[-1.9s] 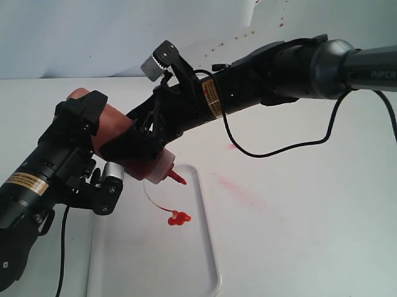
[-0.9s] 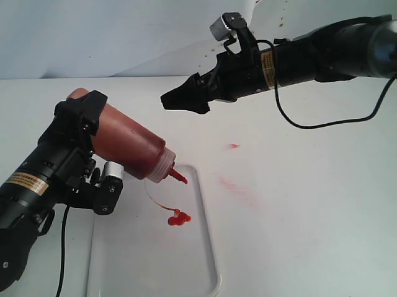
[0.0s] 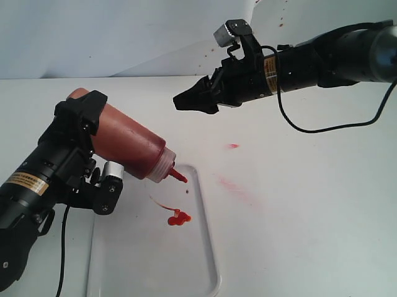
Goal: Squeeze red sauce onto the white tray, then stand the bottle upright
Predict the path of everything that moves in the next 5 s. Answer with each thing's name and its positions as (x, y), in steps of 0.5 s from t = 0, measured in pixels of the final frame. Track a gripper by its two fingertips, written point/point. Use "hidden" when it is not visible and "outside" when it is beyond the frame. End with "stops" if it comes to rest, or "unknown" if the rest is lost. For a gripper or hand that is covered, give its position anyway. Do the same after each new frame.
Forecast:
red sauce squeeze bottle: (123, 137) (119, 135) (111, 133) (106, 130) (103, 127) (100, 124) (70, 112) (63, 112) (91, 127) (99, 133) (100, 135)
robot's left gripper: (103, 97)/(97, 128) (100, 97)/(95, 128) (96, 96)/(94, 129) (75, 96)/(82, 131) (54, 99)/(75, 135) (56, 105)/(81, 140) (41, 114)/(78, 142) (36, 118)/(74, 135) (96, 138)/(118, 159) (101, 142)/(121, 163) (102, 143)/(122, 165)
robot's right gripper: (175, 103)/(192, 94) (186, 97)/(186, 97) (206, 94)/(206, 94) (211, 95)/(211, 95) (236, 69)/(236, 69) (264, 39)/(264, 39) (264, 35)/(264, 35) (263, 34)/(263, 34) (230, 53)/(230, 53) (178, 100)/(180, 97) (124, 146)/(156, 102)

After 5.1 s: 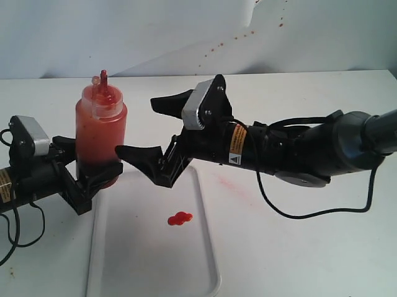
red sauce squeeze bottle: (100, 135) (117, 136) (135, 139) (135, 139) (136, 139) (141, 137) (170, 126) (188, 100) (171, 89) (167, 101) (169, 108)
robot's left gripper: (102, 143)/(122, 165) (118, 143)/(136, 168) (137, 145)/(153, 173) (136, 145)/(153, 173) (136, 144)/(153, 172) (129, 129)/(157, 166) (106, 115)/(143, 139) (78, 115)/(121, 124) stops
robot's right gripper: (117, 150)/(150, 104) (103, 151)/(142, 112) (108, 143)/(134, 117) (107, 144)/(133, 118) (107, 143)/(133, 117) (110, 146)/(136, 120) (145, 125)/(173, 106) (174, 104)/(202, 90) (149, 85)/(177, 71) (149, 102)/(175, 90) (152, 108)/(177, 95)

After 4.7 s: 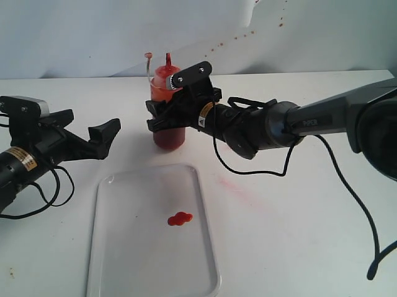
robot's left gripper: (76, 115)/(119, 123) (76, 115)/(119, 123) (76, 115)/(119, 123) (76, 115)/(119, 123) (76, 115)/(119, 123) (76, 115)/(119, 123) (75, 114)/(119, 121) (75, 113)/(119, 121) (75, 113)/(119, 121) (76, 113)/(119, 121) (78, 104)/(122, 118)
robot's right gripper: (149, 104)/(175, 92) (152, 109)/(177, 95) (154, 106)/(184, 93) (148, 106)/(188, 87) (134, 91)/(175, 72) (122, 69)/(166, 49) (115, 23)/(162, 4) (163, 33)/(174, 23) (245, 69)/(245, 68) (303, 79)/(304, 79) outside

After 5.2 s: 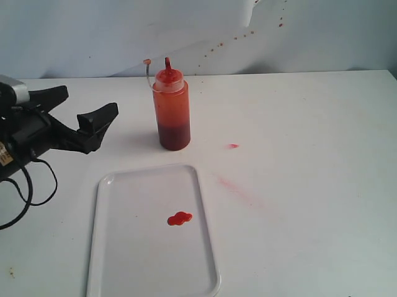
robot's left gripper: (70, 92)/(116, 107) (75, 65)/(110, 88) (71, 86)/(71, 86) (40, 112)/(40, 112) (23, 109)/(23, 109) outside outside outside outside outside outside

